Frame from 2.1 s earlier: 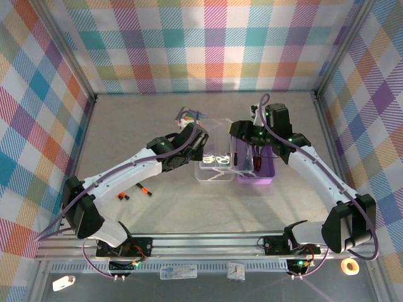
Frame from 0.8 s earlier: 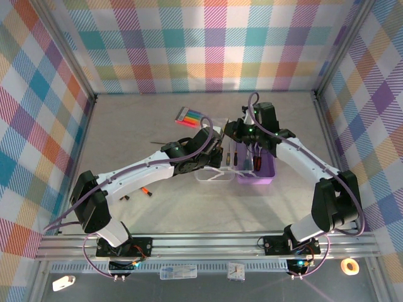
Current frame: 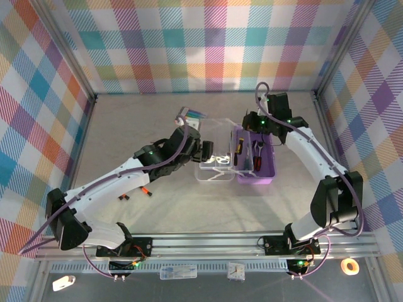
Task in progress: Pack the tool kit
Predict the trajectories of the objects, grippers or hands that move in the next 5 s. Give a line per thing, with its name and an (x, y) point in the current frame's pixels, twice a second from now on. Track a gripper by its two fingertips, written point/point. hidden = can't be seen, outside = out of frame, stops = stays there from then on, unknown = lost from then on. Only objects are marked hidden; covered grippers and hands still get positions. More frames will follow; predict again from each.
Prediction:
file with yellow-black handle: (242, 133) (243, 149) (241, 149) stops
file with yellow-black handle: hidden hidden hidden hidden (169, 144) (168, 147) hidden hidden hidden hidden (211, 138)
robot's left gripper: (186, 140)/(207, 144) (178, 144)/(199, 146) (179, 146)/(200, 149) (170, 143)/(191, 142) (165, 143)/(180, 135) (167, 151)/(180, 144) (160, 160)/(168, 156) (159, 161)/(161, 161) (163, 155)/(165, 154) (192, 147)/(194, 147) (209, 151)/(211, 151)
robot's right gripper: (242, 123)/(243, 123) (242, 139)/(242, 139) (239, 141)/(241, 141) (240, 133)/(244, 134) (240, 138)/(250, 141) (242, 135)/(252, 138) (241, 134)/(250, 137) (242, 133)/(251, 136) (237, 134)/(246, 137) (218, 128)/(226, 131) (214, 128)/(220, 132)

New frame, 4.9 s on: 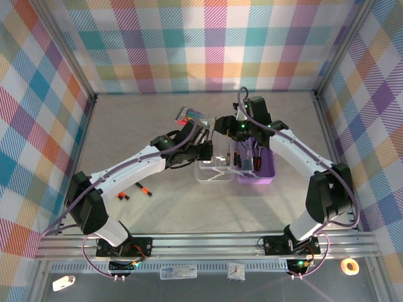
file with yellow-black handle: (210, 138) (215, 138) (225, 142) (235, 147) (246, 151) stops
small orange-black screwdriver: (141, 186) (141, 186) (141, 186) (141, 186) (141, 186) (141, 186) (141, 186) (141, 186) (141, 186) (155, 173) (173, 157)
robot's left gripper: (209, 151)/(210, 151) (212, 151)/(214, 151) (207, 149)/(219, 150) (169, 142)/(192, 142) (149, 149)/(172, 144) (145, 151)/(169, 145) (133, 161)/(154, 152) (132, 184)/(142, 177) (137, 187)/(143, 182) (142, 183)/(143, 182) (155, 167)/(156, 166)
robot's right gripper: (214, 128)/(221, 132) (215, 128)/(217, 129) (217, 129)/(217, 129) (242, 125)/(243, 125) (245, 140)/(245, 140) (244, 142)/(247, 142) (248, 134)/(254, 135) (245, 138)/(250, 139) stops

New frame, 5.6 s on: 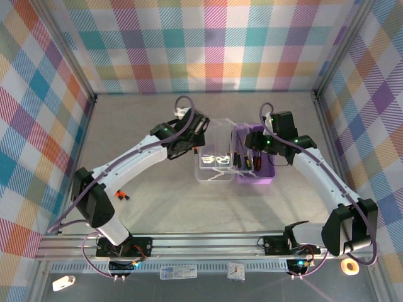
small orange-black screwdriver: (195, 138) (219, 146) (228, 150) (225, 150) (222, 151) stops
small orange-black screwdriver: (118, 191) (118, 191) (118, 191) (118, 191) (118, 191) (118, 191) (119, 190) (121, 188) (127, 185) (146, 172) (166, 160)
robot's left gripper: (194, 136)/(194, 136) (227, 143)/(228, 143) (229, 144)/(230, 144) (224, 146)/(231, 146) (196, 132)/(207, 132) (107, 172)/(115, 165) (110, 188)/(117, 179) (117, 190)/(122, 183) (122, 184)/(126, 181) (144, 172)/(146, 172) (166, 155)/(167, 154)
robot's right gripper: (246, 142)/(254, 143) (252, 143)/(260, 145) (252, 145)/(261, 147) (251, 145)/(260, 148) (247, 143)/(256, 145) (240, 146)/(248, 148) (240, 150)/(250, 151) (240, 149)/(251, 150) (241, 148)/(251, 149) stops

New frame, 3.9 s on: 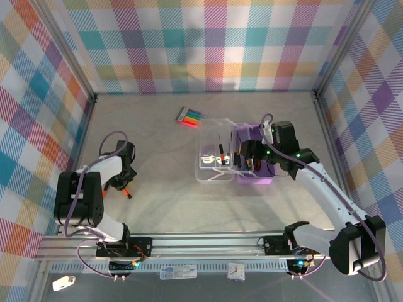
small orange-black screwdriver: (123, 187) (142, 175) (161, 162) (186, 154) (212, 145) (224, 143) (227, 148) stops
robot's left gripper: (120, 185)/(125, 182) (137, 175)/(138, 175) (162, 160)/(163, 159) (194, 131)/(195, 131) (222, 143)/(223, 143) (225, 141)/(226, 141) (224, 144)/(228, 143) (216, 139)/(223, 138) (121, 162)/(136, 151) (101, 186)/(114, 168) (106, 188)/(119, 170)
robot's right gripper: (241, 148)/(251, 150) (242, 147)/(252, 149) (243, 148)/(254, 149) (248, 149)/(259, 151) (250, 149)/(261, 152) (250, 149)/(261, 152) (250, 149)/(261, 152) (249, 149)/(260, 152) (245, 149)/(257, 152) stops

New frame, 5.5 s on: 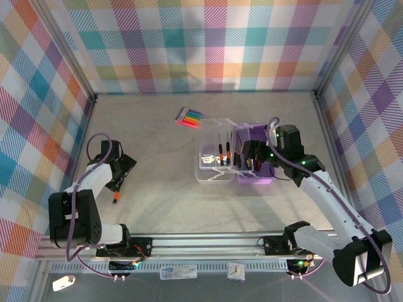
small orange-black screwdriver: (118, 189) (123, 189) (128, 186) (133, 180) (138, 173) (144, 166) (171, 160) (198, 154) (225, 147) stops
robot's left gripper: (116, 183)/(129, 166) (118, 187)/(131, 173) (127, 187)/(136, 180) (127, 189)/(134, 184) (130, 189)/(131, 188) (144, 169)/(145, 169) (170, 149)/(171, 149) (218, 145)/(218, 145) (226, 149)/(226, 149) (219, 146)/(231, 146) (176, 149)/(182, 147)
robot's right gripper: (244, 147)/(257, 150) (244, 147)/(257, 149) (244, 147)/(256, 149) (244, 147)/(256, 149) (243, 147)/(256, 149) (237, 151)/(249, 153) (235, 152)/(246, 155) (248, 150)/(260, 155) (250, 150)/(262, 154) (251, 151)/(264, 155) (275, 146)/(280, 149)

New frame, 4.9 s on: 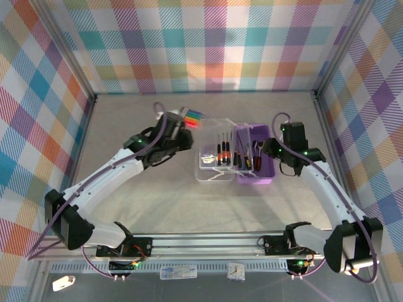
purple toolbox with clear lid: (235, 152) (235, 152) (235, 152) (229, 153) (213, 158) (203, 161) (203, 161) (204, 165) (205, 166) (200, 162) (196, 160)
file with yellow-black handle: (238, 150) (238, 150) (238, 150) (234, 152) (223, 160) (217, 165) hidden hidden hidden hidden hidden
file with yellow-black handle: (244, 152) (244, 152) (244, 152) (240, 154) (228, 161) (219, 166) (219, 169) hidden hidden hidden hidden
small orange-black screwdriver: (219, 151) (219, 151) (219, 151) (216, 152) (207, 156) (204, 160) (207, 164) (208, 167) (208, 167) (201, 164) (196, 161)
small orange-black screwdriver: (228, 150) (228, 150) (228, 150) (225, 151) (216, 155) (212, 160) (216, 165) (216, 168) (215, 168) (209, 165) (203, 162)
small orange-black screwdriver: (224, 148) (224, 148) (224, 148) (221, 150) (212, 154) (208, 159) (212, 163) (212, 166) (212, 167) (205, 163) (200, 160)
robot's left gripper: (183, 139)/(190, 138) (191, 161)/(197, 160) (197, 163)/(198, 163) (190, 164)/(190, 164) (172, 160)/(172, 160) (170, 153)/(170, 153) (202, 156)/(202, 157) (209, 161)/(223, 165) (192, 150)/(212, 157) (187, 152)/(203, 157) (176, 149)/(190, 150)
robot's right gripper: (267, 146)/(275, 149) (281, 152)/(288, 156) (279, 154)/(285, 158) (275, 159)/(281, 163) (257, 165)/(262, 169) (238, 167)/(243, 170) (231, 169)/(237, 172) (235, 164)/(241, 167) (235, 160)/(247, 165) (229, 164)/(240, 168) (222, 161)/(230, 167)

